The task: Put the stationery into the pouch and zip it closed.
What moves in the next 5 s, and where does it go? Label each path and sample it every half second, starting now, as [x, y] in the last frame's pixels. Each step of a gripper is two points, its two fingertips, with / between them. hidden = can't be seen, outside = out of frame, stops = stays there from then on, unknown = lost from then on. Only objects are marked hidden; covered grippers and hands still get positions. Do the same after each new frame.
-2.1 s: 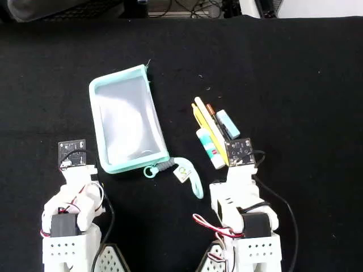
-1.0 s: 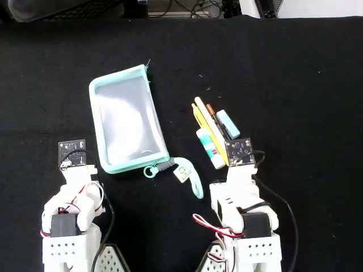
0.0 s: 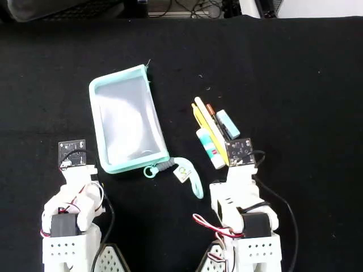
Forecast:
right gripper: [223, 181]/[227, 181] [189, 176]/[193, 173] [173, 162]/[179, 159] [166, 152]/[181, 139] [164, 156]/[182, 142] [164, 172]/[183, 156] [167, 181]/[183, 162] [170, 182]/[184, 165] [166, 182]/[179, 165] [161, 182]/[175, 165] [164, 178]/[172, 167]

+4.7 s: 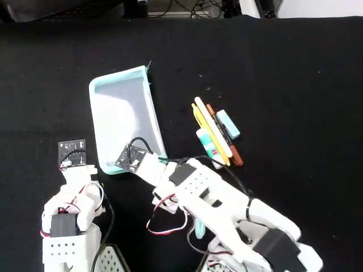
mint mesh zipper pouch: [127, 121] [127, 121] [127, 121] [133, 120] [138, 119] [140, 119] [140, 120] [137, 115] [128, 114] [116, 122] [111, 128]
left gripper: [85, 183]/[89, 183] [85, 183]/[89, 183] [85, 183]/[89, 183] [81, 154]/[84, 154] [76, 125]/[80, 126] [85, 120]/[88, 120] [102, 128]/[106, 129] [111, 137]/[116, 138] [119, 142]/[125, 144] [108, 138]/[115, 139] [86, 132]/[95, 133]
right gripper: [160, 182]/[172, 165] [166, 175]/[172, 169] [166, 172]/[171, 167] [173, 167]/[178, 163] [181, 162]/[186, 158] [182, 159]/[187, 155] [182, 159]/[187, 154] [166, 150]/[174, 142] [149, 153]/[158, 143] [141, 169]/[149, 158] [143, 170]/[151, 159]

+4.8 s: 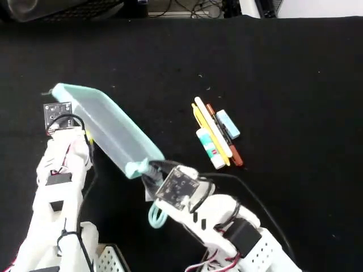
mint mesh zipper pouch: [109, 129] [112, 127] [115, 124] [118, 122] [118, 122] [118, 122] [116, 121] [108, 115] [108, 115] [107, 113] [115, 119]
left gripper: [80, 129]/[87, 130] [95, 136]/[108, 138] [109, 142]/[128, 147] [124, 149]/[148, 155] [125, 148]/[149, 154] [127, 148]/[150, 155] [131, 148]/[151, 155] [118, 141]/[142, 146] [116, 141]/[140, 145] [113, 139]/[138, 142] [118, 143]/[143, 148]
right gripper: [141, 173]/[149, 162] [145, 165]/[153, 155] [149, 158]/[157, 148] [153, 151]/[162, 142] [153, 151]/[162, 142] [153, 150]/[162, 141] [155, 151]/[163, 142] [156, 156]/[165, 147] stops

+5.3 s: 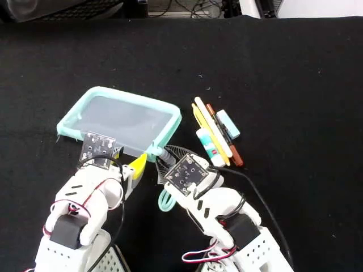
mint mesh zipper pouch: [120, 123] [117, 120] [114, 117] [111, 115] [118, 110] [135, 104] [140, 111] [137, 113] [137, 110] stops
left gripper: [123, 147]/[146, 154] [123, 145]/[147, 152] [123, 144]/[147, 150] [122, 143]/[144, 148] [121, 141]/[134, 145] [119, 141]/[124, 143] [122, 146]/[134, 148] [106, 142]/[120, 143] [101, 140]/[116, 139] [103, 141]/[126, 142] [105, 138]/[131, 140]
right gripper: [156, 156]/[164, 146] [156, 156]/[164, 146] [156, 156]/[164, 146] [156, 156]/[164, 147] [154, 158]/[162, 149] [152, 159]/[160, 150] [153, 154]/[162, 145] [140, 151]/[149, 141] [135, 142]/[144, 131] stops

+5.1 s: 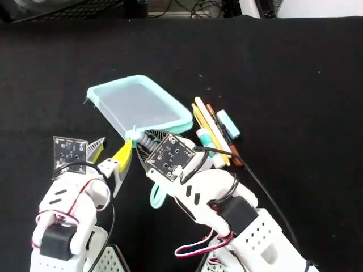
mint mesh zipper pouch: [139, 109] [139, 109] [139, 110] [138, 110] [134, 107] [133, 107] [134, 110] [132, 111] [132, 122] [137, 124] [133, 125]
left gripper: [105, 137]/[131, 139] [105, 137]/[131, 139] [108, 138]/[133, 141] [112, 137]/[135, 143] [102, 133]/[123, 135] [100, 133]/[106, 134] [95, 131]/[99, 132] [90, 130]/[95, 130] [85, 133]/[92, 133] [88, 131]/[108, 135] [88, 131]/[97, 134]
right gripper: [137, 142]/[145, 131] [137, 142]/[145, 131] [137, 143]/[145, 131] [137, 143]/[145, 132] [137, 145]/[146, 134] [143, 148]/[151, 137] [162, 135]/[171, 125] [169, 123]/[178, 113] [166, 131]/[176, 121] stops

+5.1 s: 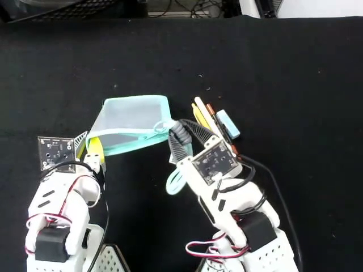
mint mesh zipper pouch: [132, 125] [120, 116] [119, 122] [113, 123] [104, 125] [101, 128] [109, 135] [111, 133] [114, 125] [117, 117] [112, 117]
left gripper: [87, 131]/[93, 133] [74, 128]/[81, 129] [74, 130]/[81, 132] [68, 133]/[74, 135] [64, 133]/[70, 135] [61, 125]/[67, 126] [68, 130]/[74, 132] [70, 129]/[76, 131] [75, 125]/[80, 127] [79, 122]/[85, 123] [74, 122]/[79, 123]
right gripper: [169, 130]/[180, 120] [177, 125]/[189, 114] [169, 132]/[186, 119] [187, 123]/[213, 108] [200, 117]/[220, 109] [199, 118]/[217, 110] [202, 117]/[217, 110] [205, 116]/[217, 111] [204, 119]/[215, 113] [203, 121]/[214, 116] [204, 123]/[213, 117]

